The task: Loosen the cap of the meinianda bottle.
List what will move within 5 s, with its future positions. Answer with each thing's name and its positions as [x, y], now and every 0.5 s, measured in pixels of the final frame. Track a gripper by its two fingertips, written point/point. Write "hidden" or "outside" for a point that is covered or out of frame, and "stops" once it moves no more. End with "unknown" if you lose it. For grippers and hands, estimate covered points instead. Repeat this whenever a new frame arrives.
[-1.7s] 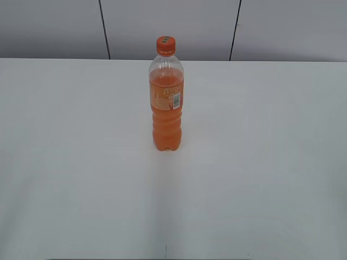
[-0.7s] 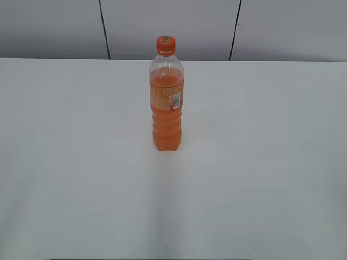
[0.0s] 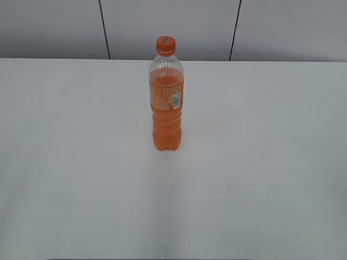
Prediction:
left gripper: outside outside outside outside outside [27, 79]/[1, 62] [62, 92]/[37, 74] [95, 103]/[74, 83] [112, 107]/[97, 85] [147, 116]/[135, 92] [162, 123]/[152, 99]

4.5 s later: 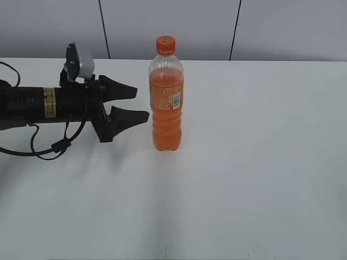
orange soda bottle with orange cap: [166, 97] [166, 97] [168, 98] [171, 100] [173, 101] [174, 102] [175, 108] stops
left gripper: [149, 116]/[137, 92] [163, 124]/[153, 99] [180, 126]/[167, 101] [184, 128]/[175, 106] [186, 129]/[179, 108] [186, 131]/[180, 110] [187, 137]/[182, 116] stops
right gripper: outside outside outside outside outside outside outside outside outside [283, 33]/[316, 30] [215, 28]/[247, 25]

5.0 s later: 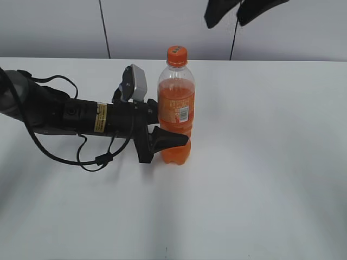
right gripper: [209, 27]/[241, 25] [185, 40]/[216, 37] [160, 53]/[191, 48] [162, 56]/[190, 52] [163, 60]/[189, 56] [166, 67]/[191, 63] [165, 61]/[190, 56] [164, 59]/[189, 55] [164, 62]/[189, 58] [168, 64]/[182, 55] [172, 64]/[178, 52]

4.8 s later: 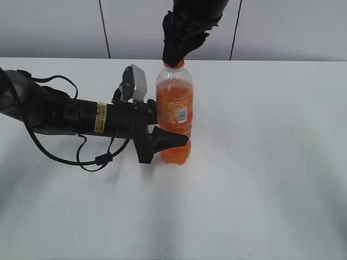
right gripper: [171, 65]/[178, 54] [174, 62]/[178, 50] [177, 59]/[177, 46] [169, 45]/[189, 35] [162, 44]/[200, 43] [161, 55]/[192, 55] [164, 62]/[187, 60] [167, 64]/[185, 57] [176, 65]/[178, 55] [178, 60]/[176, 48] [175, 51]/[179, 39]

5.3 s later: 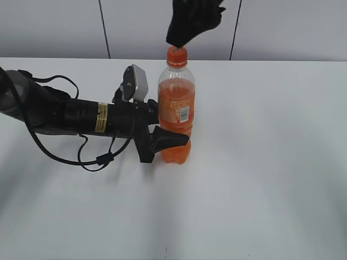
right gripper: [174, 46]/[180, 34] [164, 42]/[189, 34] [162, 43]/[197, 42] [162, 50]/[199, 49] [164, 58]/[195, 56] [165, 62]/[192, 59] [169, 64]/[185, 57] [178, 68]/[176, 55] [180, 68]/[174, 55] [184, 65]/[175, 47] [168, 49]/[180, 31]

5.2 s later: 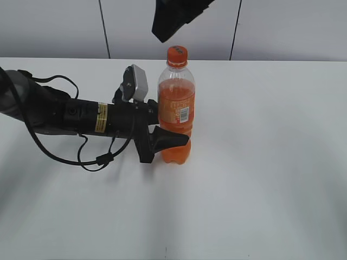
right gripper: [159, 41]/[183, 23] [167, 34]/[205, 33] [165, 50]/[202, 47] [164, 53]/[201, 48] [165, 63]/[192, 58] [167, 65]/[187, 56] [172, 67]/[179, 55] [176, 68]/[174, 55] [175, 69]/[174, 53] [172, 69]/[177, 49] [165, 48]/[182, 33]

